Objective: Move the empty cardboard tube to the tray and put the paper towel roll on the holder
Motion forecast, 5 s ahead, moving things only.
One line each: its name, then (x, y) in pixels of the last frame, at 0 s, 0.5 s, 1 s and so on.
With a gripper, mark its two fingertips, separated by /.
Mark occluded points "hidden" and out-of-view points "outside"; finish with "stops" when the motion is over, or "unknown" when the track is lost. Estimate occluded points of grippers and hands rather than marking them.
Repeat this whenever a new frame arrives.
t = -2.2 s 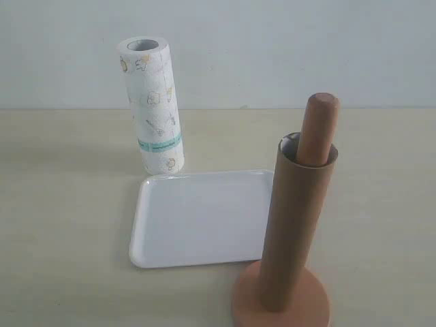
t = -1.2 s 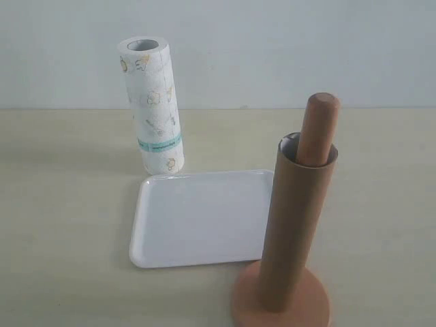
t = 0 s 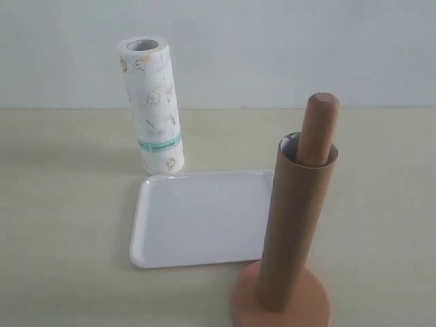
robot's right gripper: outside outside (408, 157)/(410, 156) (368, 251)/(370, 249) (362, 257)/(363, 253) (350, 273)/(387, 220) (362, 228)/(402, 189) (323, 239)/(360, 213) (302, 246)/(337, 220) (288, 241)/(326, 214) (286, 226)/(325, 201)

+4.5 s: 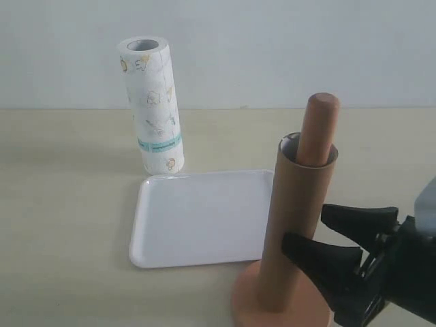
brown cardboard tube: (295, 219) (298, 220) (300, 220) (300, 217) (302, 207) (317, 138) (329, 72) (326, 58) (324, 47) (333, 32) (347, 15)
robot's right gripper: (288, 241)/(326, 214) (286, 226)/(325, 201) (263, 231)/(300, 204) (258, 236)/(289, 214) (261, 219)/(291, 197) (268, 157)/(302, 136) (282, 54)/(321, 37) outside outside outside outside

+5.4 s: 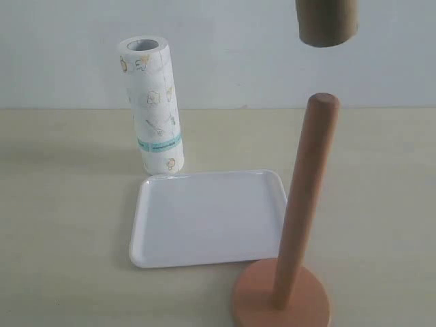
brown cardboard tube: (327, 19) (297, 5) hidden hidden hidden (291, 41) (244, 77) (220, 104) (221, 113) (209, 141) (205, 171)
robot's right gripper: outside outside outside outside outside (265, 68)/(274, 21) (228, 115)/(232, 73) (205, 136)/(208, 96) (210, 141)/(214, 101) (201, 169)/(203, 131) (195, 199)/(196, 162)

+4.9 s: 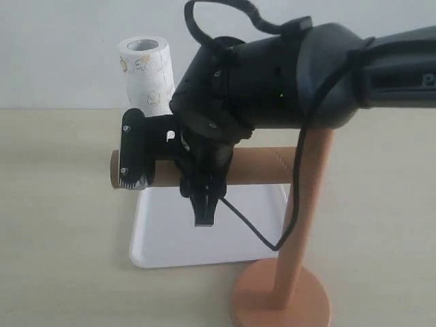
brown cardboard tube: (204, 168) (206, 183) (202, 186) (204, 184) (191, 187) (193, 198) (198, 202) (201, 205) (201, 209) (201, 213) (201, 219)
robot's right gripper: (199, 196)/(199, 159) (197, 209)/(199, 174) (193, 211)/(197, 177) (192, 210)/(193, 175) (182, 218)/(185, 183) (184, 223)/(188, 189) (191, 225)/(194, 192) (194, 231)/(196, 198) (193, 233)/(196, 200) (193, 239)/(196, 205) (192, 244)/(196, 204)

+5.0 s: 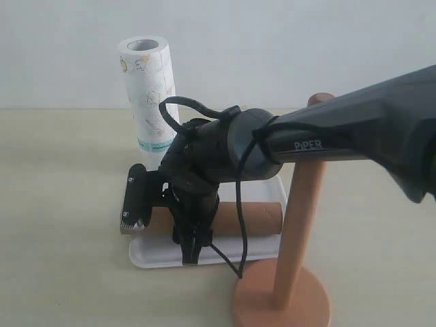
brown cardboard tube: (201, 219) (201, 207) (202, 189) (202, 185) (202, 194) (202, 201) (201, 210) (201, 221) (201, 221) (202, 211) (202, 211)
robot's right gripper: (192, 244)/(196, 204) (184, 217)/(190, 176) (164, 187)/(172, 142) (149, 76)/(174, 19) outside outside outside outside outside outside outside

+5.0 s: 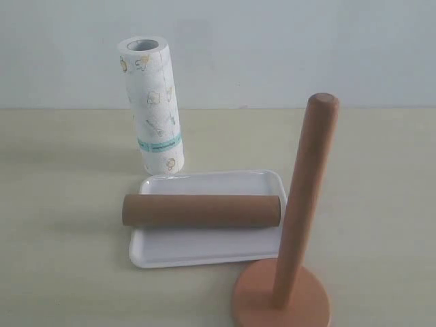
brown cardboard tube: (202, 211) (201, 220) (201, 217) (201, 214) (201, 222) (201, 215) (201, 221) (201, 215) stops
robot's left gripper: outside outside outside outside outside outside outside (58, 71)/(68, 74) (88, 89)/(131, 107) (127, 88)/(167, 106) (130, 80)/(170, 96)

